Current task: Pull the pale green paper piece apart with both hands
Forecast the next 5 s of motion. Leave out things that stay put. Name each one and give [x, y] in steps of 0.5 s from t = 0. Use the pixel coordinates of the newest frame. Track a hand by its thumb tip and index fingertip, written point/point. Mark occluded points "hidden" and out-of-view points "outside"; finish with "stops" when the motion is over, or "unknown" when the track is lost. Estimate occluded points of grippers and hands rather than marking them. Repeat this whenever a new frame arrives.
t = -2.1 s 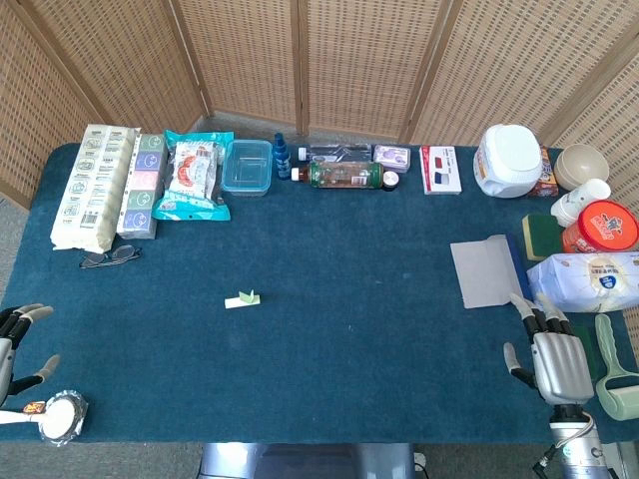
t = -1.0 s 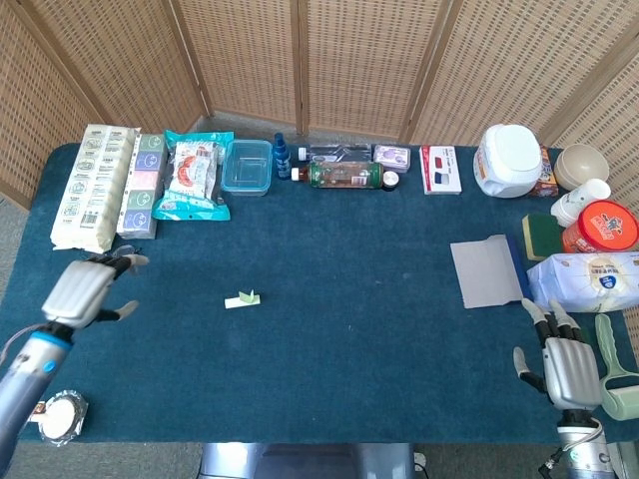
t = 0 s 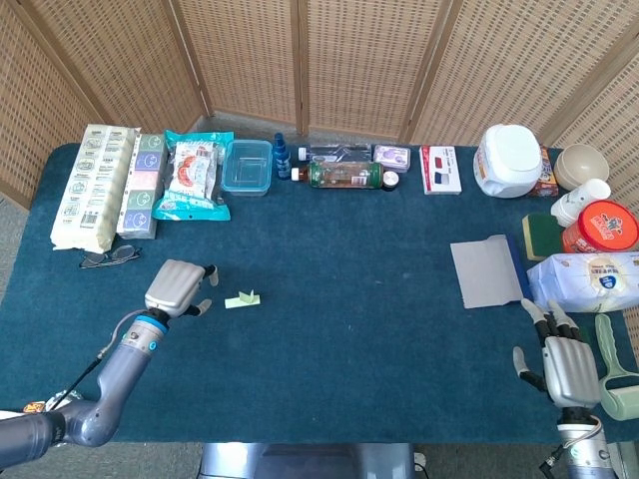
pale green paper strip: [243, 300] [243, 300] [243, 300] [243, 300] [243, 300] [242, 301] [239, 297] [230, 289] [216, 289] [221, 295] [231, 298]
small pale green paper slip: [248, 297] [248, 297] [248, 297] [248, 297] [248, 297] [247, 298] [244, 295] [234, 289] [220, 290] [225, 297] [235, 301]
left robot hand: [210, 301]/[214, 282] [220, 307]/[225, 288] [227, 310]/[232, 293] [230, 310]/[234, 294] [231, 310]/[234, 295] [230, 310]/[232, 297] [225, 304]/[229, 292] [215, 294]/[219, 282] [201, 290]/[206, 280] [206, 295]/[212, 285] [216, 297]/[223, 287]
right robot hand: [517, 348]/[524, 300] [523, 350]/[530, 302] [529, 353]/[536, 304] [532, 355]/[542, 306] [534, 357]/[544, 309] [537, 359]/[548, 311] [536, 357]/[547, 309] [513, 351]/[521, 306] [469, 345]/[467, 306] [403, 345]/[396, 301] [367, 336]/[358, 296]

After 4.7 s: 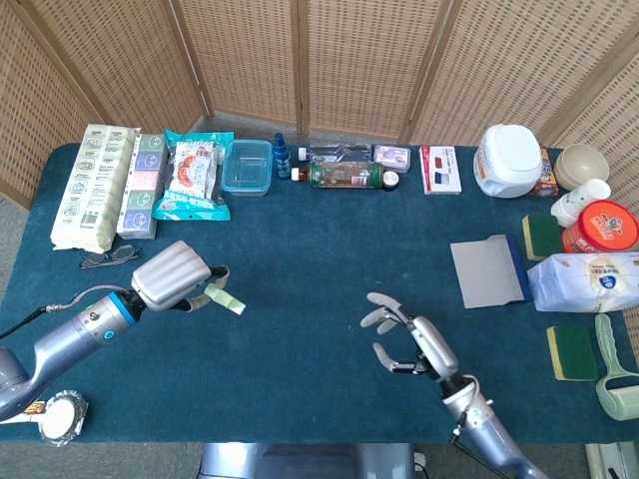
pale green paper strip: [225, 298] [236, 298] [246, 303] [257, 309] [263, 314] [264, 314] [264, 315] [266, 319] [269, 318] [269, 320] [271, 324]
small pale green paper slip: [229, 300] [240, 301] [250, 306] [260, 312] [266, 317] [267, 317] [268, 318] [270, 322] [273, 321] [273, 323] [275, 327]
left robot hand: [210, 297]/[216, 287] [221, 296]/[228, 286] [232, 300]/[239, 290] [242, 306]/[249, 297] [249, 310]/[256, 302] [250, 310]/[257, 302] [251, 311]/[258, 303] [253, 315]/[260, 307] [256, 314]/[263, 306] [256, 316]/[263, 308] [257, 319]/[264, 311]
right robot hand: [375, 345]/[368, 295] [361, 330]/[350, 296] [354, 325]/[344, 284] [335, 333]/[321, 293] [320, 339]/[303, 301] [313, 343]/[295, 308] [310, 345]/[292, 312] [306, 344]/[288, 312] [303, 348]/[284, 318] [302, 348]/[283, 317] [298, 347]/[279, 313]

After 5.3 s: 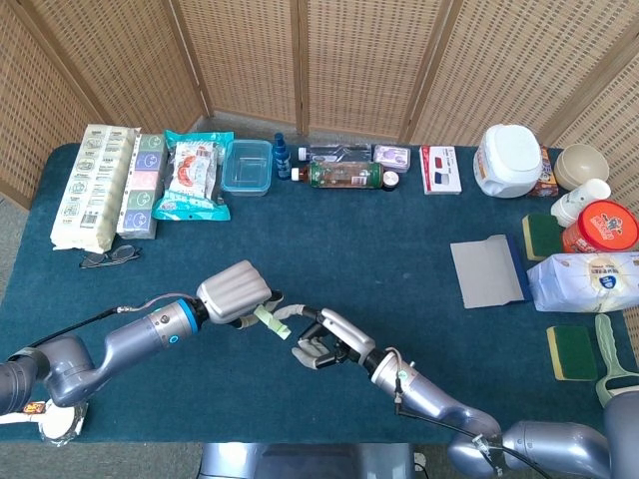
right robot hand: [294, 349]/[275, 316] [293, 352]/[275, 322] [291, 353]/[273, 326] [290, 352]/[271, 318] [290, 352]/[271, 319] [291, 351]/[273, 322] [291, 350]/[275, 325] [291, 345]/[280, 333] [290, 344]/[278, 330] [290, 342]/[277, 327] [291, 342]/[282, 334]

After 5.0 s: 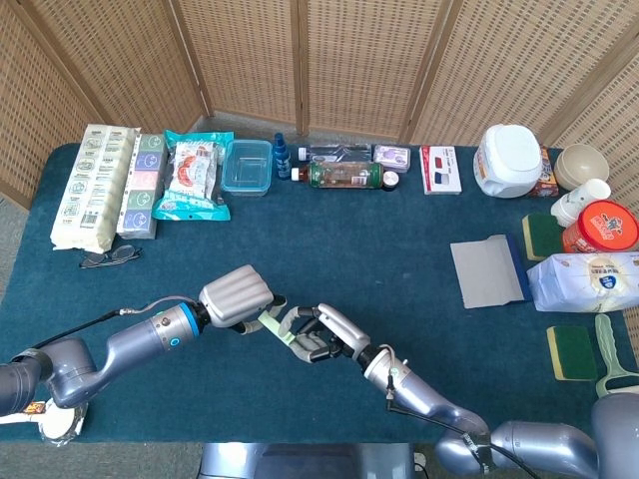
pale green paper strip: [277, 328] [276, 328] [272, 326] [266, 324] [248, 317] [225, 301] [218, 292] [233, 286] [246, 280] stops
small pale green paper slip: [282, 333] [282, 334] [280, 333] [289, 339] [305, 342] [327, 327] [340, 312] [337, 309] [335, 308] [332, 307] [329, 307]
left robot hand: [263, 322]/[270, 314] [264, 323]/[271, 315] [261, 321]/[268, 313] [254, 319]/[259, 313] [237, 313]/[242, 306] [213, 298]/[218, 290] [205, 290]/[210, 282] [199, 289]/[215, 263] [165, 298]/[186, 251] [101, 328]/[110, 278] [65, 354]/[66, 303]
right robot hand: [291, 342]/[282, 334] [289, 340]/[286, 336] [290, 340]/[288, 336] [294, 341]/[292, 336] [302, 338]/[300, 334] [330, 326]/[324, 316] [369, 311]/[362, 275] [398, 302]/[396, 251] [430, 299]/[429, 250] [471, 307]/[468, 267] [500, 319]/[498, 281]

